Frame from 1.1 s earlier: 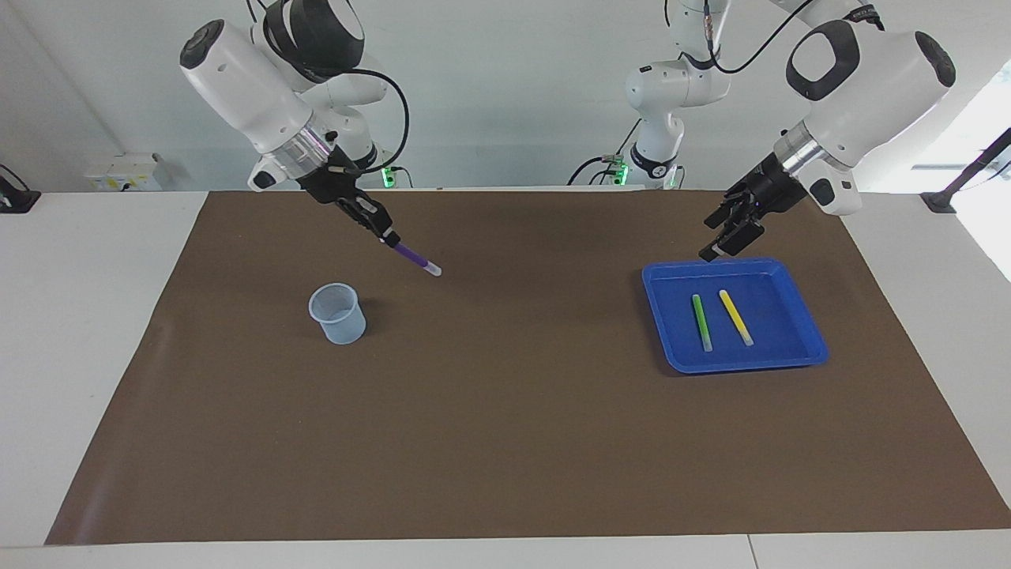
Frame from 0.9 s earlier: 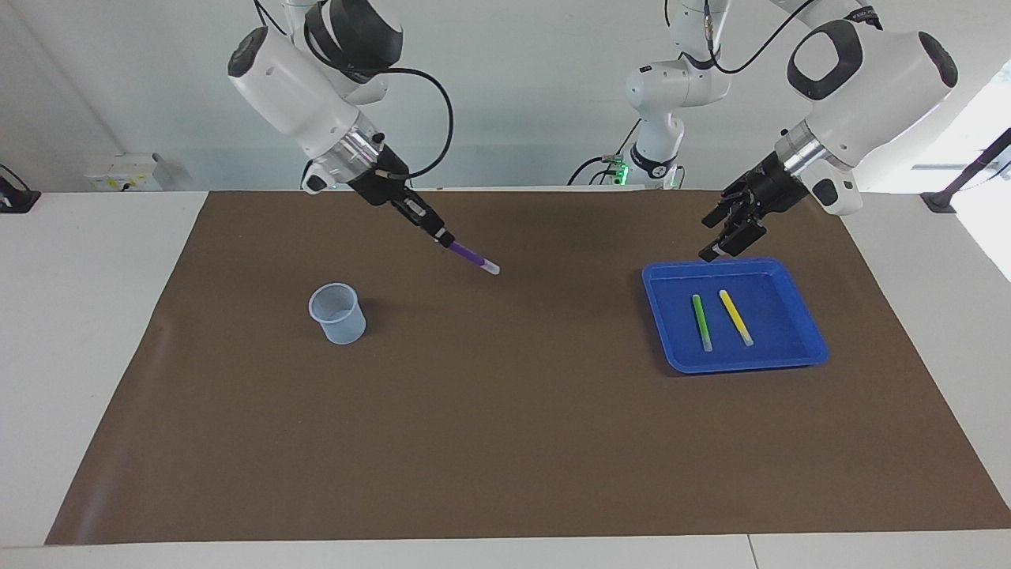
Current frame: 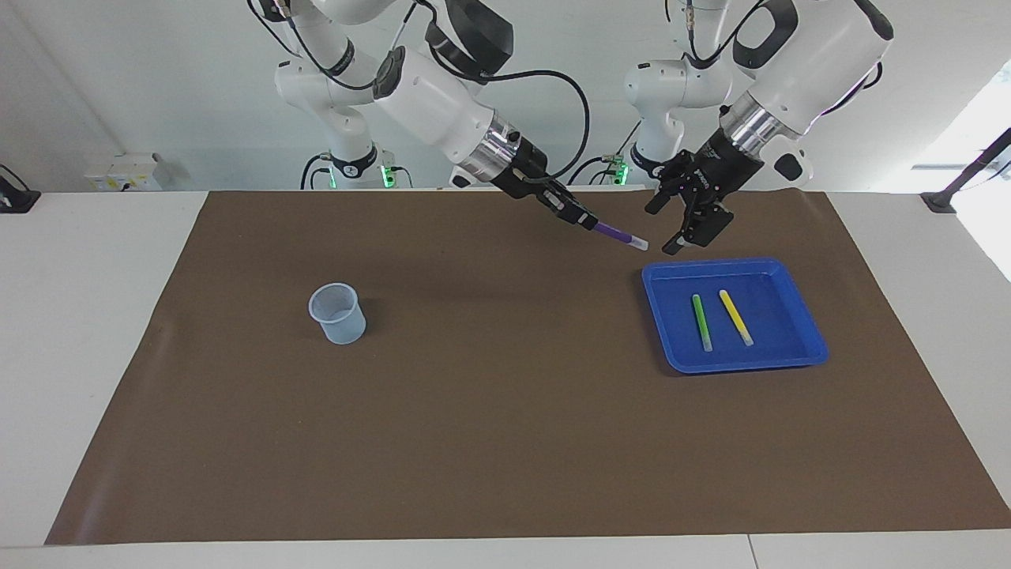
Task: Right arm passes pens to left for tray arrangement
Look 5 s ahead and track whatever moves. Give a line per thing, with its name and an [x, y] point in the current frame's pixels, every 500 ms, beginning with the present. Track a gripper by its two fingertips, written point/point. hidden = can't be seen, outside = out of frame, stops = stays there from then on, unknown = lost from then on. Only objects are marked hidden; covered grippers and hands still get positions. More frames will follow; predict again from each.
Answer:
purple pen: [614, 232] [619, 231] [619, 231] [621, 230] [622, 229] [623, 230] [644, 237] [697, 248] [740, 272] [757, 295] [762, 308]
robot's left gripper: [667, 251]/[650, 214] [633, 247]/[617, 211] [632, 247]/[619, 221] [630, 248]/[619, 227] [622, 240]/[618, 233] [622, 240]/[619, 232] [634, 244]/[630, 237] [698, 257]/[696, 251] [744, 273]/[748, 269] [758, 307]/[765, 305] [759, 314]/[766, 312]
robot's right gripper: [590, 220]/[594, 224] [593, 217]/[598, 222] [594, 217]/[598, 222] [596, 215]/[600, 220] [597, 216]/[602, 221] [598, 216]/[602, 221] [575, 220]/[595, 235] [488, 250]/[521, 265] [349, 276]/[393, 282] [249, 273]/[299, 278] [221, 249]/[275, 255]

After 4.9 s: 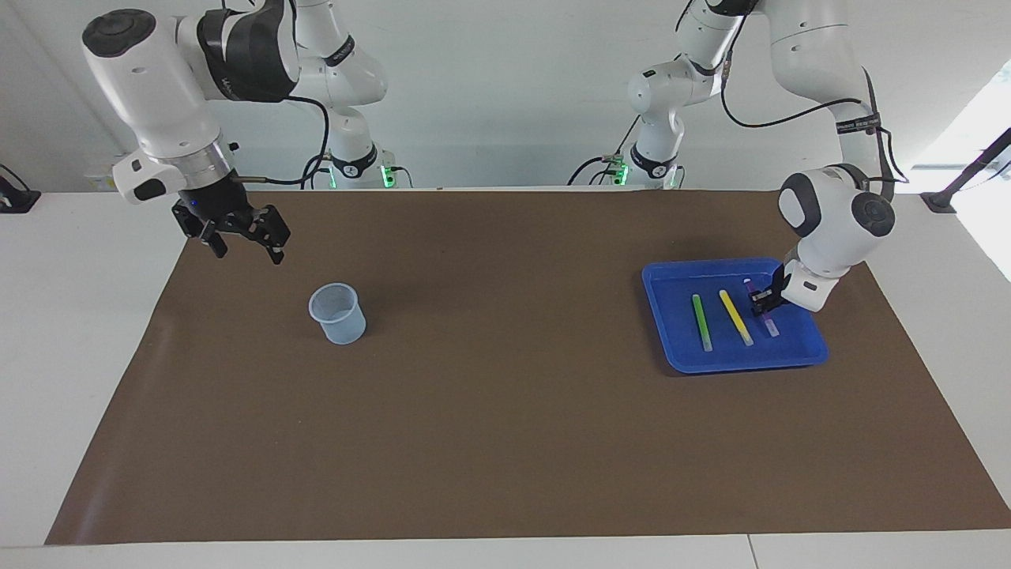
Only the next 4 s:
robot's left gripper: [759, 313]/[766, 312] [761, 314]/[772, 311] [754, 314]/[790, 305] [755, 314]/[791, 305] [764, 308]/[803, 299] [759, 303]/[800, 296] [739, 274]/[784, 268] [732, 227]/[776, 220] [747, 209]/[795, 202]
robot's right gripper: [225, 254]/[277, 260] [215, 236]/[270, 242] [220, 230]/[275, 235] [227, 227]/[283, 232] [223, 218]/[279, 223] stops

